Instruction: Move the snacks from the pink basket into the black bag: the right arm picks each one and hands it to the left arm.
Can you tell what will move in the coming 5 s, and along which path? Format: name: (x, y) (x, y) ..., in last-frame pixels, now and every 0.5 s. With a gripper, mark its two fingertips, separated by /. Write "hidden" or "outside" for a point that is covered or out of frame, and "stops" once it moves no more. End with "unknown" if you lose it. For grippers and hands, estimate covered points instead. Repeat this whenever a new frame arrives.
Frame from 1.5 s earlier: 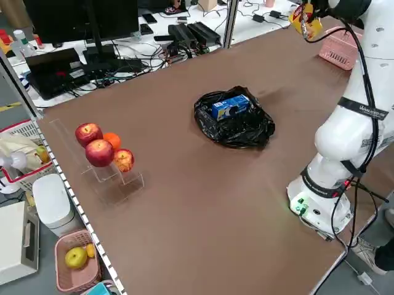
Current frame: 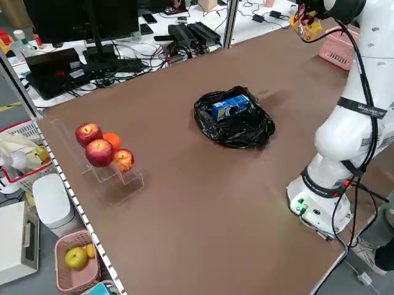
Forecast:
yellow snack bag: (305, 23) (300, 22) (286, 30) (266, 44) (255, 67) (246, 92) (239, 104) (234, 107) (228, 109) stops
left gripper: (298, 10)/(305, 6) (295, 10)/(300, 8) (281, 20)/(284, 18) (260, 35)/(263, 33) (247, 60)/(250, 58) (236, 87)/(239, 85) (231, 96)/(234, 93) (230, 93)/(234, 89) (228, 90)/(233, 85) outside outside
right gripper: (308, 23)/(311, 18) (308, 21)/(307, 14) (308, 18)/(305, 9) (306, 13)/(303, 5) outside outside outside outside outside outside outside

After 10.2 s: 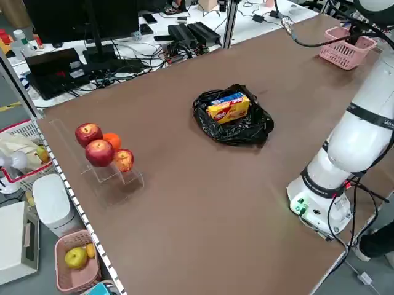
teal snack packet: hidden (353, 42) (345, 30) (336, 18) (323, 10) (313, 9) (307, 11) (302, 12) (304, 9) stops
left gripper: outside outside outside outside outside outside outside (274, 13)/(286, 2) (280, 13)/(295, 1) (286, 11)/(302, 0) (290, 7)/(305, 0)
right gripper: (350, 48)/(353, 46) (351, 44)/(354, 41) (345, 32)/(348, 29) (339, 20)/(342, 17) (328, 13)/(330, 9) (318, 14)/(320, 10) (310, 18)/(313, 14) (305, 21)/(307, 16) stops

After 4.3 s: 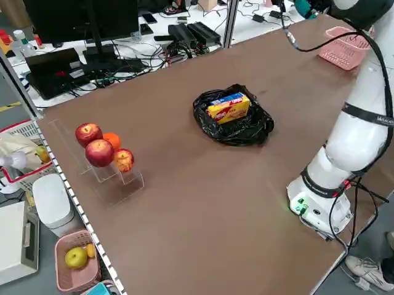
teal snack packet: (305, 8) (303, 8) (303, 8) (303, 9) (302, 11) (294, 19) (274, 36) (254, 53) (247, 84) (239, 110) (229, 119)
left gripper: (284, 13)/(300, 0) (290, 7)/(305, 0) (291, 7)/(304, 1) (292, 7)/(302, 2) (294, 6)/(299, 3) (286, 13)/(289, 10) (266, 29)/(269, 27) (245, 45)/(248, 44) (239, 77)/(242, 75) (232, 98)/(236, 95) (221, 79)/(231, 72)
right gripper: (306, 18)/(308, 14) (305, 18)/(307, 14) (305, 18)/(307, 14) (306, 18)/(308, 12) (307, 18)/(308, 10) (308, 17)/(308, 8) (309, 15)/(308, 7) (310, 14)/(307, 5) outside outside outside

